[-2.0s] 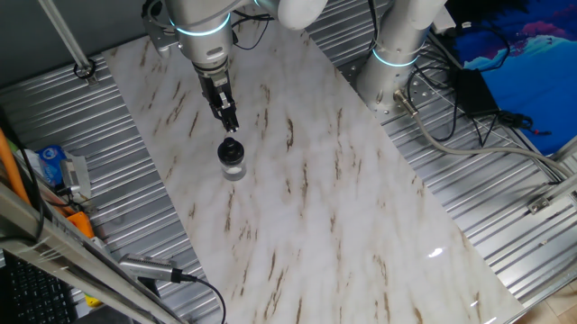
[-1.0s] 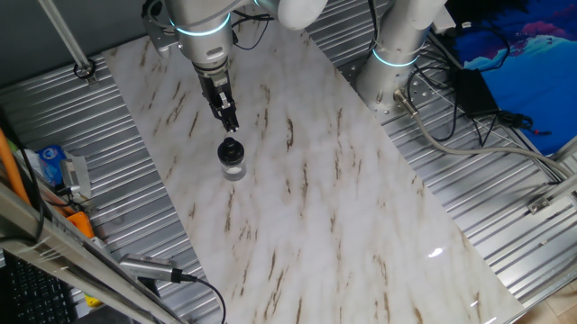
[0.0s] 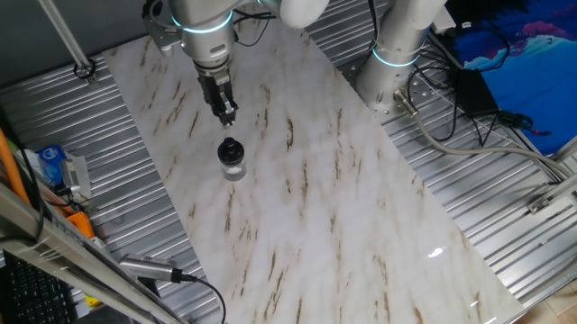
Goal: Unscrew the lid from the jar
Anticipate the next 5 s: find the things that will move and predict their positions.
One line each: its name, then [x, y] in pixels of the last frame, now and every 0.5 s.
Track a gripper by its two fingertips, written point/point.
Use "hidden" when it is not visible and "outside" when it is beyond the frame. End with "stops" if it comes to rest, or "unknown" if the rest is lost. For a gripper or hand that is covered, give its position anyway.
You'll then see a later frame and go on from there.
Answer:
gripper: [228, 127]/[218, 112] [225, 120]/[223, 118] [223, 119]/[223, 119] [223, 119]/[223, 119] [223, 119]/[223, 119] [223, 119]/[223, 119] [223, 119]/[223, 119] [223, 119]/[223, 119] [224, 119]/[224, 119] [229, 126]/[229, 126] [232, 135]/[228, 134]

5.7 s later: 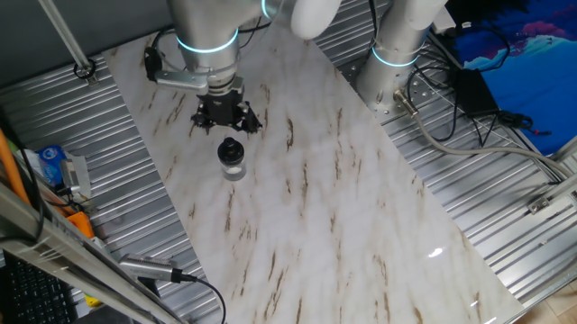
gripper: [247, 137]/[212, 133] [246, 146]/[206, 143] [246, 148]/[207, 146] [251, 149]/[212, 146] [252, 151]/[213, 148] [248, 152]/[217, 149] [246, 151]/[216, 147] [243, 151]/[218, 148] [243, 151]/[219, 148] [243, 149]/[218, 151] [242, 146]/[219, 153]

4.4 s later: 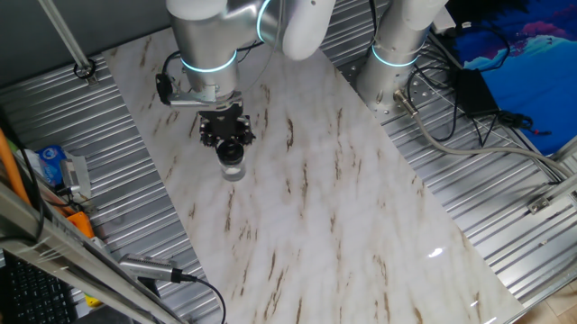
gripper: [243, 149]/[219, 151] [242, 146]/[219, 154] [241, 143]/[220, 155] [240, 141]/[222, 156] [239, 141]/[224, 157] [238, 140]/[226, 158] [237, 139]/[227, 158] [238, 140]/[226, 158] [240, 138]/[222, 158] [245, 131]/[214, 152] [246, 129]/[206, 136]

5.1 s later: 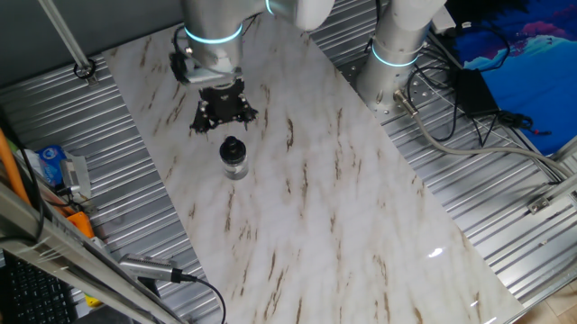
gripper: [246, 129]/[206, 136] [244, 134]/[204, 128] [245, 147]/[210, 133] [252, 161]/[221, 144] [252, 159]/[224, 146] [252, 154]/[224, 142] [250, 156]/[223, 144] [249, 156]/[223, 144] [247, 155]/[226, 145] [248, 152]/[225, 146] [248, 147]/[224, 148]

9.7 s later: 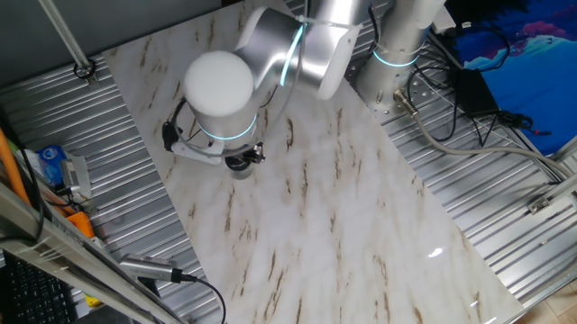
gripper: [251, 159]/[227, 152] [251, 159]/[227, 152] [250, 159]/[227, 151] [251, 159]/[227, 151] [251, 159]/[227, 151] [251, 159]/[227, 151] [251, 159]/[227, 151] [254, 160]/[224, 151] [254, 160]/[223, 151] [254, 154]/[222, 146] [260, 146]/[220, 138]

